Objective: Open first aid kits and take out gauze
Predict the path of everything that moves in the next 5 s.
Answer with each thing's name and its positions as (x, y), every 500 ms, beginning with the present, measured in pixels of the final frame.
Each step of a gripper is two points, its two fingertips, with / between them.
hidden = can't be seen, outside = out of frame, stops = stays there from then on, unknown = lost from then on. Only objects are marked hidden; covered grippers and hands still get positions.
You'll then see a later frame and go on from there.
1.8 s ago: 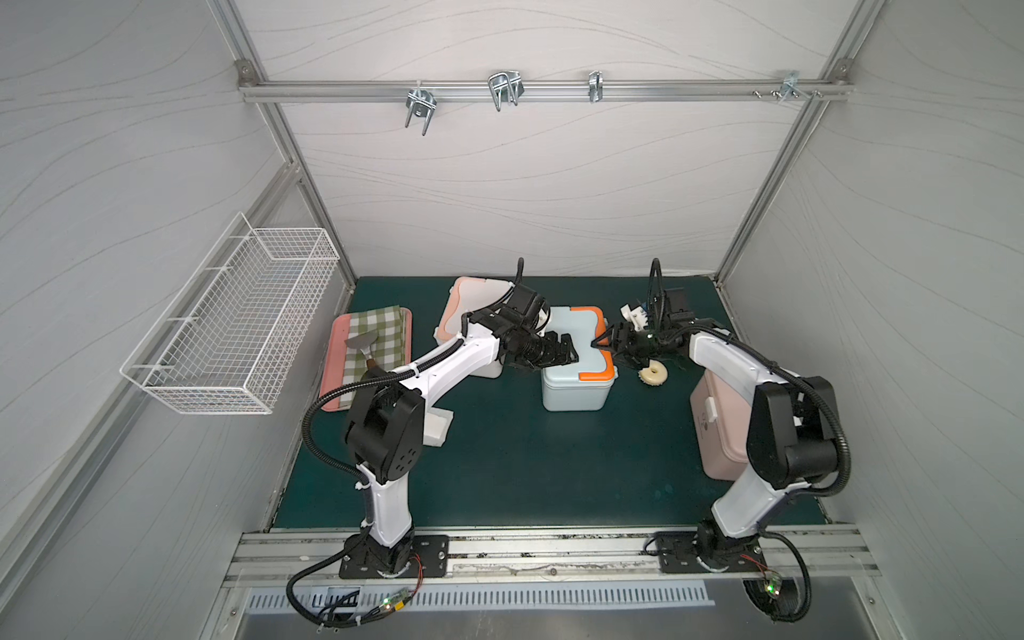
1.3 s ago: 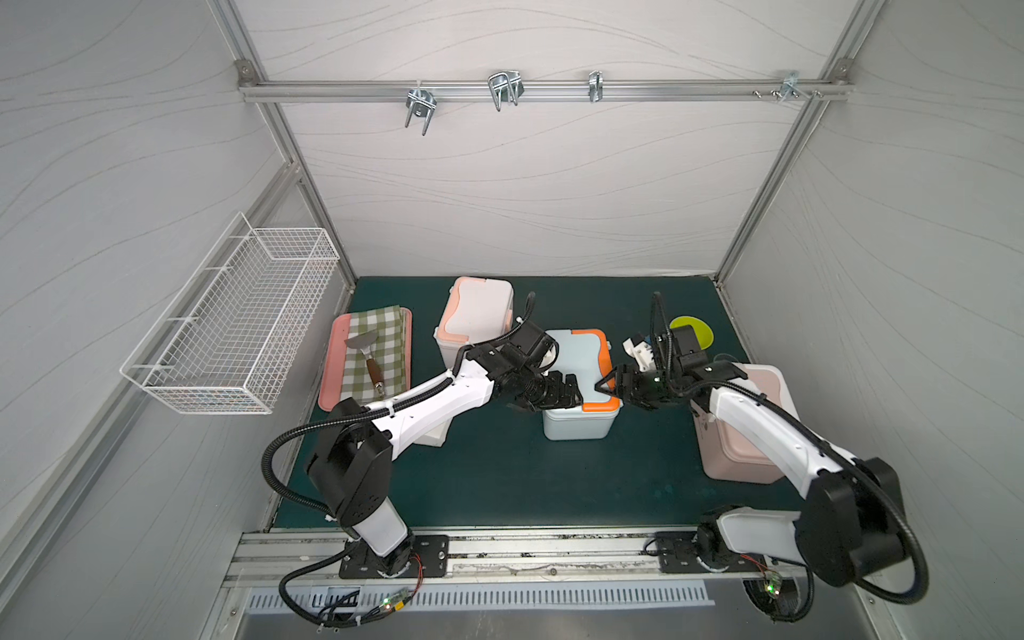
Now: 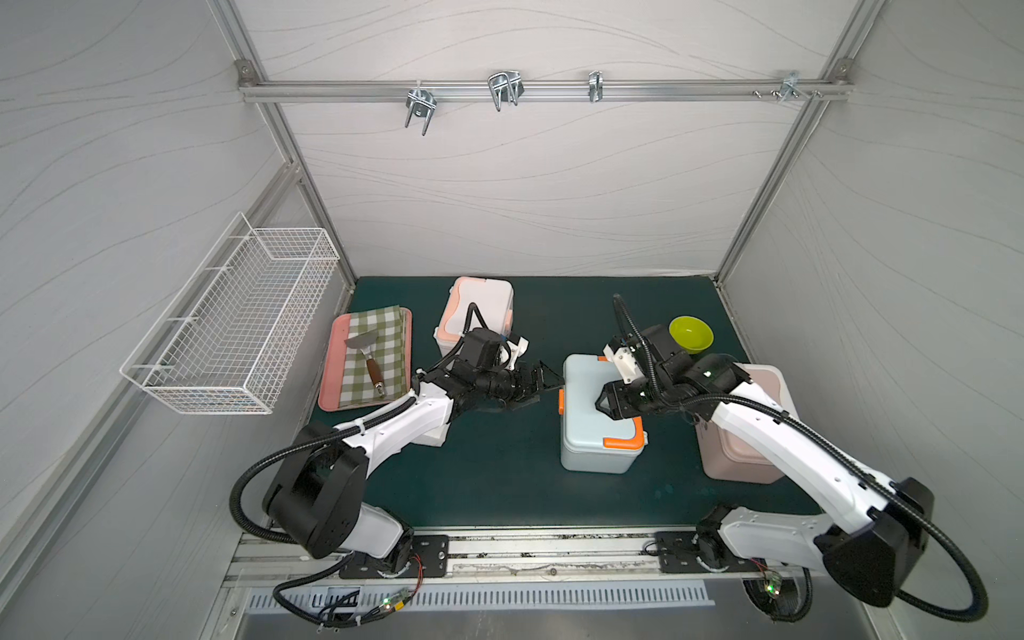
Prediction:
left gripper: (563, 386)/(544, 365) (575, 386)/(554, 371) (581, 391)/(561, 377) (574, 392)/(561, 382) (565, 393)/(566, 380) (565, 403)/(571, 386) (565, 403)/(571, 386) (558, 402)/(563, 384) (544, 402)/(551, 385) (539, 407)/(546, 389) (562, 419)/(562, 398)

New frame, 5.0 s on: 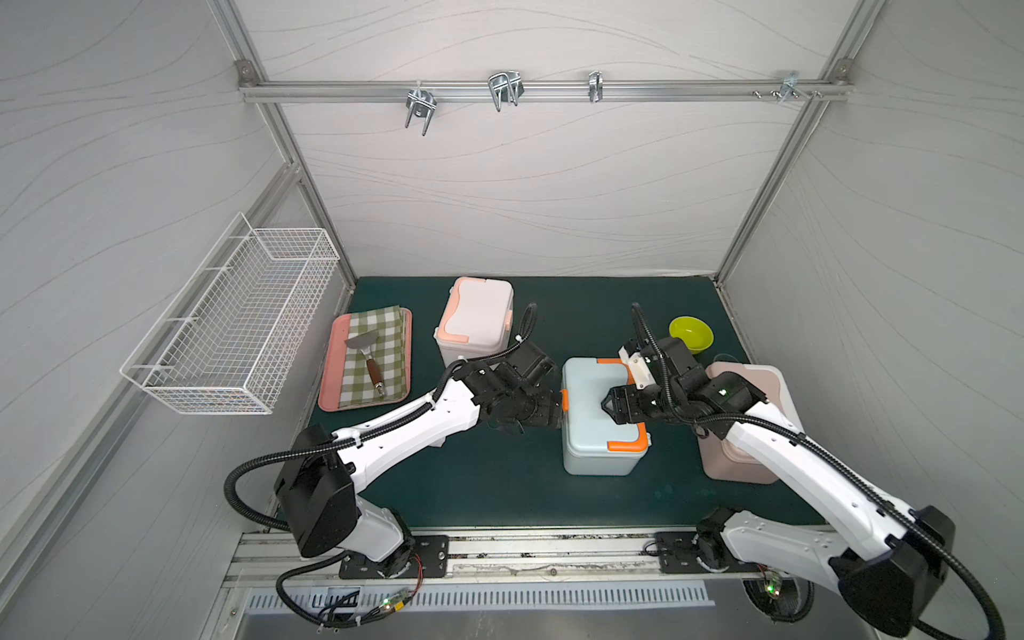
light blue and orange first aid kit: (605, 416) (605, 416) (605, 416) (603, 416) (602, 416) (602, 416) (601, 416) (595, 416) (589, 416) (587, 416) (580, 415)
left gripper: (562, 419)/(562, 398) (570, 411)/(569, 390) (573, 405)/(571, 383) (556, 407)/(555, 386) (539, 409)/(539, 390) (544, 405)/(542, 388) (552, 407)/(548, 393) (550, 403)/(544, 392) (548, 405)/(543, 393) (536, 406)/(532, 391) (555, 397)/(544, 379)
right gripper: (602, 406)/(611, 392) (604, 406)/(614, 392) (606, 407)/(616, 392) (606, 407)/(615, 392) (605, 408)/(615, 392) (621, 398)/(632, 384) (619, 404)/(632, 389) (612, 405)/(626, 390) (606, 406)/(622, 390) stops

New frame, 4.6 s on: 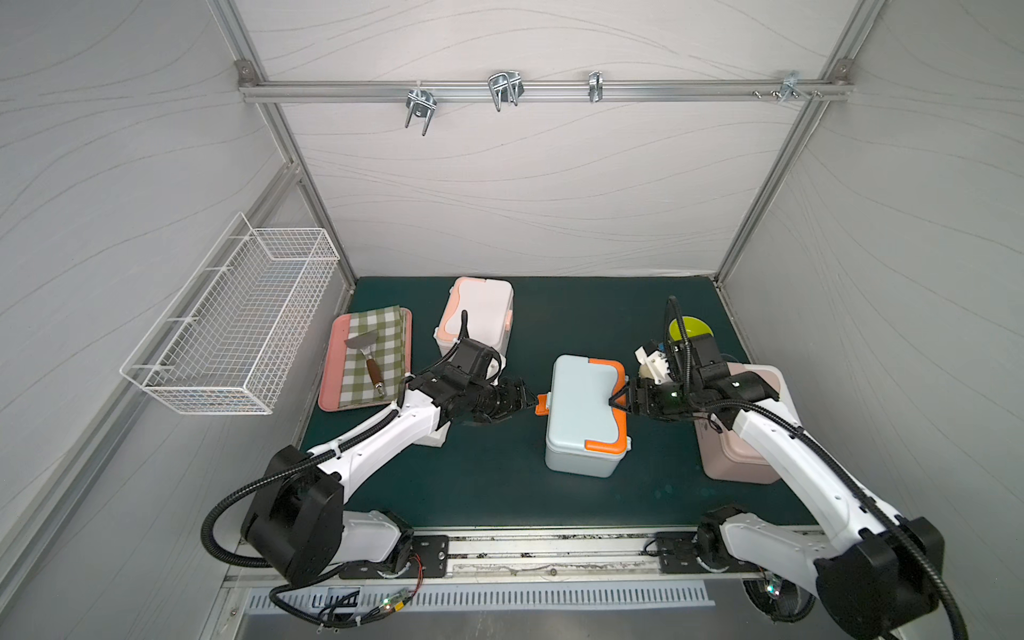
left gripper: (533, 406)/(530, 390) (560, 395)/(547, 376) (558, 394)/(546, 374) (556, 390)/(541, 373) (555, 385)/(538, 369) (570, 373)/(549, 356) (624, 364)/(610, 344) (656, 367)/(646, 347) (675, 367)/(663, 344) (656, 359)/(641, 337) (612, 366)/(602, 347)
right gripper: (610, 402)/(624, 387) (603, 400)/(616, 387) (600, 402)/(613, 387) (594, 401)/(607, 385) (587, 399)/(602, 382) (591, 392)/(607, 377) (652, 404)/(648, 384) (677, 414)/(669, 392) (677, 421)/(666, 395) (663, 421)/(647, 395) (666, 416)/(649, 390)

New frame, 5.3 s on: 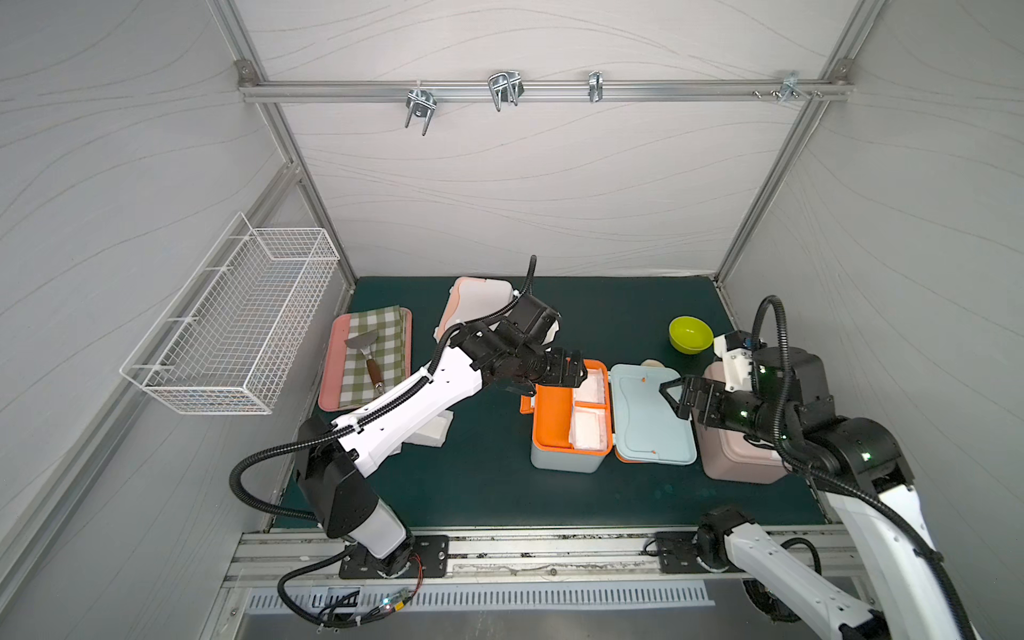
white gauze packet: (589, 387) (588, 386) (587, 386) (587, 386) (587, 385) (586, 379) (548, 372) (502, 380) (490, 400) (478, 421) (478, 427)
left gripper: (586, 378)/(581, 360) (579, 380)/(577, 367) (573, 382)/(573, 373) (576, 379)/(578, 371) (577, 377)/(578, 371) (581, 360)/(583, 354) (534, 365)/(535, 359) (488, 380)/(488, 375) (484, 400)/(485, 395) (479, 421)/(482, 415) (487, 436)/(494, 420)
right gripper: (677, 413)/(659, 386) (643, 414)/(647, 392) (614, 414)/(637, 397) (613, 414)/(635, 397) (613, 414)/(636, 396) (613, 412)/(638, 394) (598, 417)/(624, 402) (587, 421)/(611, 406) (583, 424)/(607, 409) stops

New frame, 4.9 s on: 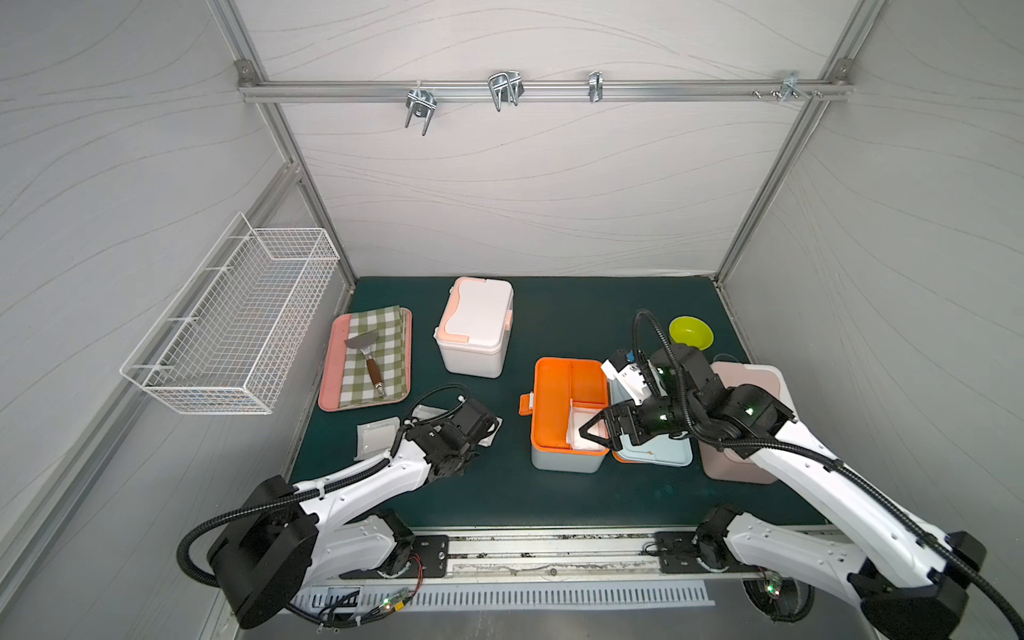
white gauze packet: (586, 427) (586, 427) (586, 427) (586, 427) (586, 427) (580, 417) (524, 418) (444, 427) (392, 470) (383, 484) (381, 487)
left gripper: (488, 437)/(494, 421) (482, 429)/(491, 413) (538, 398)/(538, 381) (564, 425)/(566, 408) (572, 434)/(575, 422) (568, 420)/(571, 412) (518, 422)/(522, 415) (446, 435)/(450, 429) (395, 470)/(400, 465) (383, 482)/(389, 477) (376, 484)/(388, 479)
right gripper: (579, 430)/(602, 413) (581, 430)/(602, 413) (643, 421)/(627, 395) (625, 415)/(639, 396) (618, 414)/(642, 398) (615, 410)/(642, 394) (597, 414)/(623, 397) (571, 423)/(594, 405) (562, 423)/(583, 402) stops

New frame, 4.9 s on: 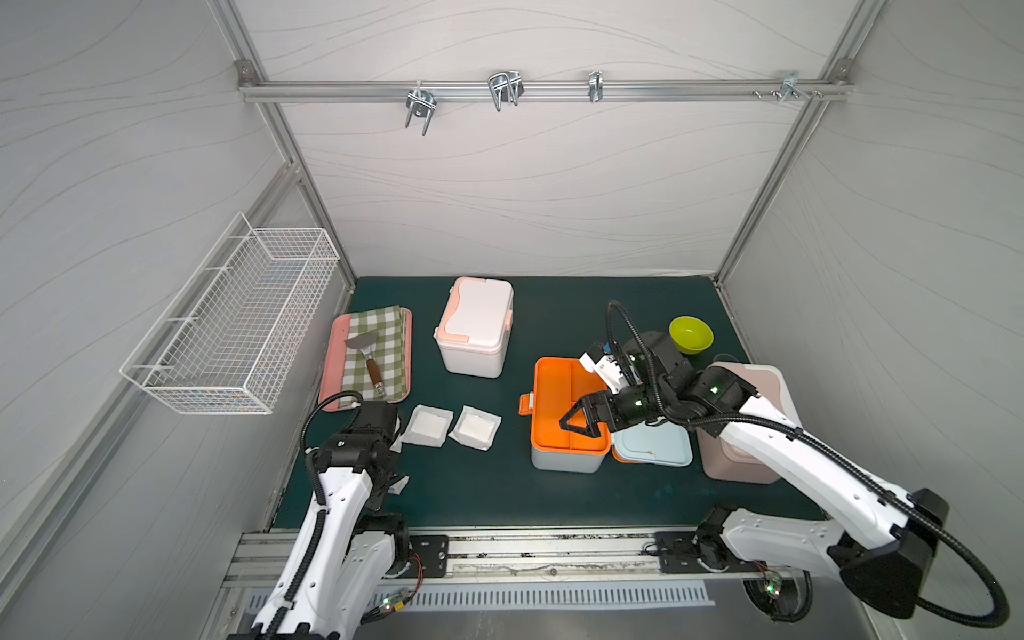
left gripper: (379, 485)/(387, 480) (366, 483)/(389, 477) (363, 482)/(389, 475) (380, 452)/(398, 440) (398, 422)/(407, 405) (420, 398)/(423, 378) (466, 398)/(468, 381) (510, 408)/(509, 389) (542, 424)/(534, 403) (565, 436)/(551, 414) (560, 444)/(549, 424)
right gripper: (558, 424)/(579, 402) (560, 424)/(579, 402) (562, 426)/(582, 403) (597, 424)/(602, 399) (632, 422)/(622, 395) (655, 419)/(638, 392) (629, 411)/(637, 391) (606, 405)/(630, 389) (589, 397)/(604, 381) (579, 391)/(588, 375) (578, 390)/(587, 374)

